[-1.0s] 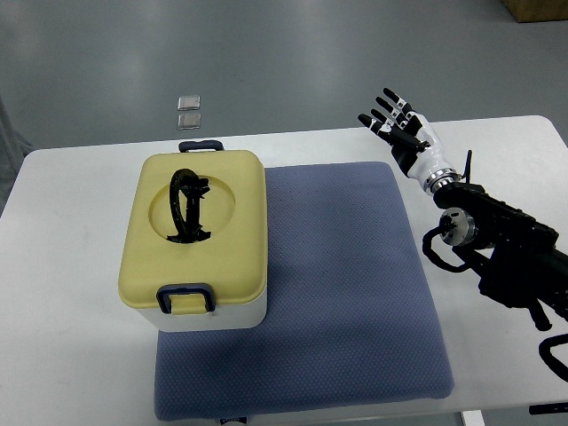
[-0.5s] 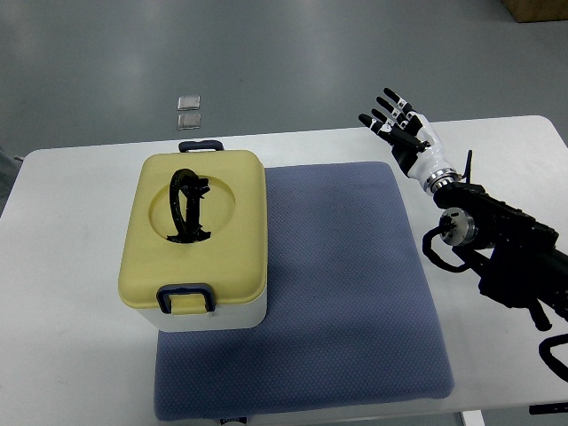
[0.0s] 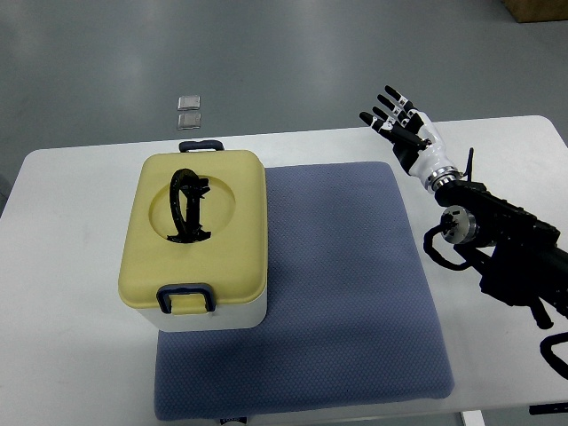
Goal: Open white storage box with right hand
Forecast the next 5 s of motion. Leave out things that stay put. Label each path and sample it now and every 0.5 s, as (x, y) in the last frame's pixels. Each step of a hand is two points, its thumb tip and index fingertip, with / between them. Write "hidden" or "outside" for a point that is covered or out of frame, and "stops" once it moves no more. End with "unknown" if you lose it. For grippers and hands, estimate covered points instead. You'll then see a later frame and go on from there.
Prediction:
yellow lid with black handle: (194, 227) (194, 227) (194, 227) (194, 227) (194, 227) (194, 227) (194, 227) (194, 227) (195, 227) (195, 221) (213, 187)
white and black robot hand: (361, 115)/(386, 88) (355, 88)/(381, 52) (306, 52)/(314, 3) (233, 104)/(182, 35) (185, 174)/(81, 155) (220, 199)/(136, 206) (211, 206)/(150, 214) (207, 221)/(169, 225) (203, 214)/(179, 225) (202, 206)/(178, 217) (220, 166)/(195, 177)

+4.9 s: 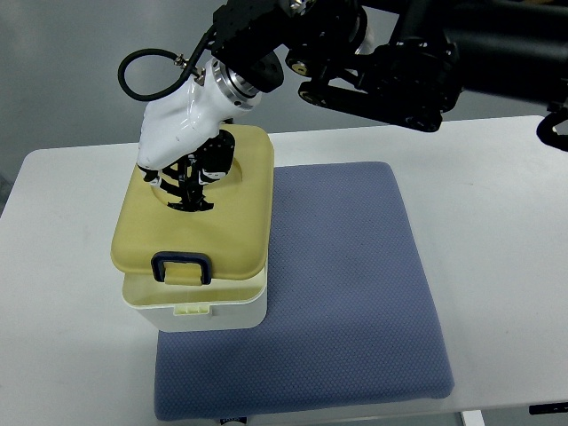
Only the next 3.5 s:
yellow lid with black handle: (194, 200) (281, 140) (364, 151) (365, 201) (351, 226) stops
white and black robot hand: (201, 180)/(176, 193) (290, 114)/(266, 122) (375, 127)/(351, 132) (375, 181)/(353, 186) (364, 213)/(341, 220) (361, 228)/(297, 212) (374, 173)/(351, 146) (386, 118)/(405, 79)

